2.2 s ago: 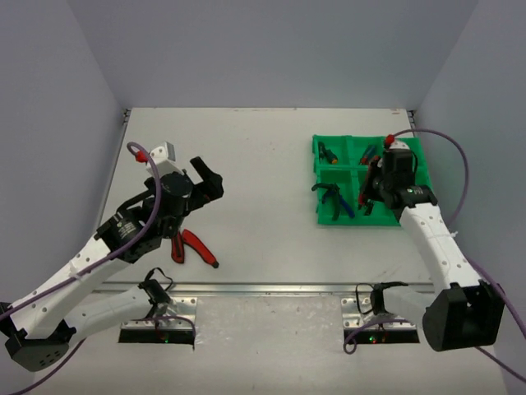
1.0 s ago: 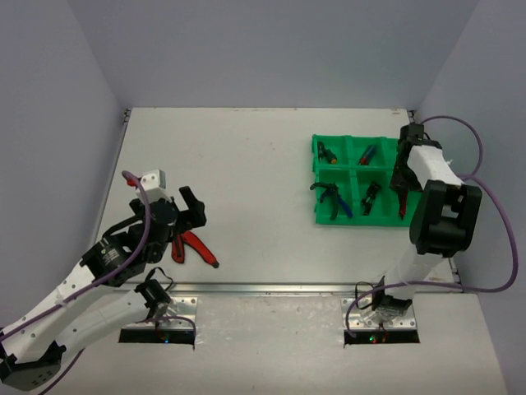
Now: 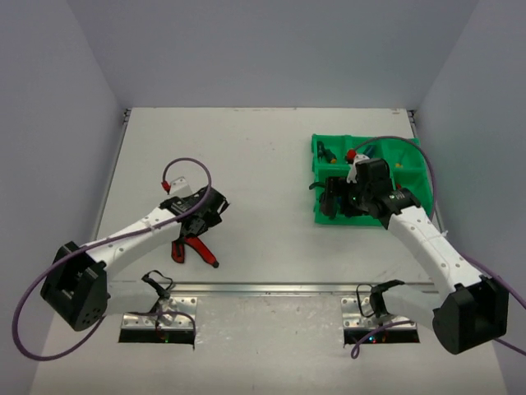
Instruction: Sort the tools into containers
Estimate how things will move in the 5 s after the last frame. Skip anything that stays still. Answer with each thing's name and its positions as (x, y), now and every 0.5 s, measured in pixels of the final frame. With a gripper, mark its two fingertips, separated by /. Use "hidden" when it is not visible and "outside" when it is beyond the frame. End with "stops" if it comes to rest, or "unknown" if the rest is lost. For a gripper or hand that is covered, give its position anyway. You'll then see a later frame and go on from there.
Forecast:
red utility knife: (200, 248) (211, 247) (225, 245) (256, 226) (275, 222) (332, 186) (377, 173) (398, 178) (403, 189) (406, 195) hidden
robot's left gripper: (183, 234)/(209, 222) (198, 246)/(215, 237) (221, 240)/(228, 237) (257, 220)/(263, 218) (265, 219)/(271, 217) (225, 195)/(250, 184) (191, 201)/(222, 197) (187, 206)/(219, 205) (191, 208)/(222, 208) (186, 209)/(218, 208) (162, 235)/(187, 221)
robot's right gripper: (321, 209)/(348, 208) (316, 207)/(341, 205) (306, 213)/(327, 210) (267, 245)/(279, 238) (264, 237)/(265, 237) (298, 209)/(301, 208) (380, 186)/(383, 187) (401, 191)/(404, 191) (407, 197)/(410, 197) (397, 188)/(416, 195) (343, 183)/(371, 186)

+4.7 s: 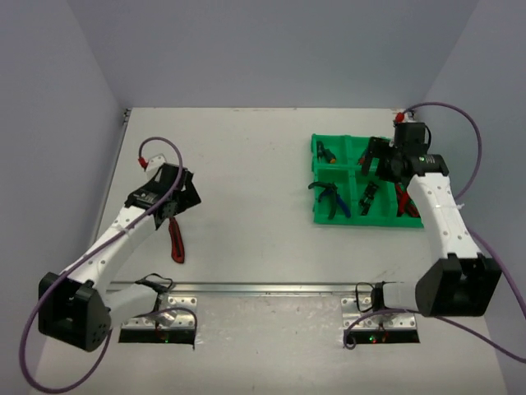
red and black utility knife: (176, 239) (178, 239) (213, 223) (249, 205) (264, 198) (339, 190) (397, 189) (403, 193) (407, 197) stops
robot's left gripper: (164, 211)/(192, 201) (170, 241)/(191, 228) (203, 226)/(208, 223) (247, 199)/(251, 196) (249, 199)/(254, 196) (201, 177)/(229, 169) (201, 207)/(229, 207) (201, 204)/(229, 207) (189, 200)/(218, 199) (161, 197)/(191, 189) (142, 199)/(173, 186)
robot's right gripper: (365, 171)/(395, 178) (339, 182)/(366, 183) (314, 192)/(333, 189) (259, 224)/(272, 218) (249, 216)/(251, 216) (337, 188)/(340, 188) (408, 199)/(411, 201) (408, 191)/(414, 193) (392, 181)/(421, 191) (368, 189)/(401, 193) (367, 207)/(400, 208)

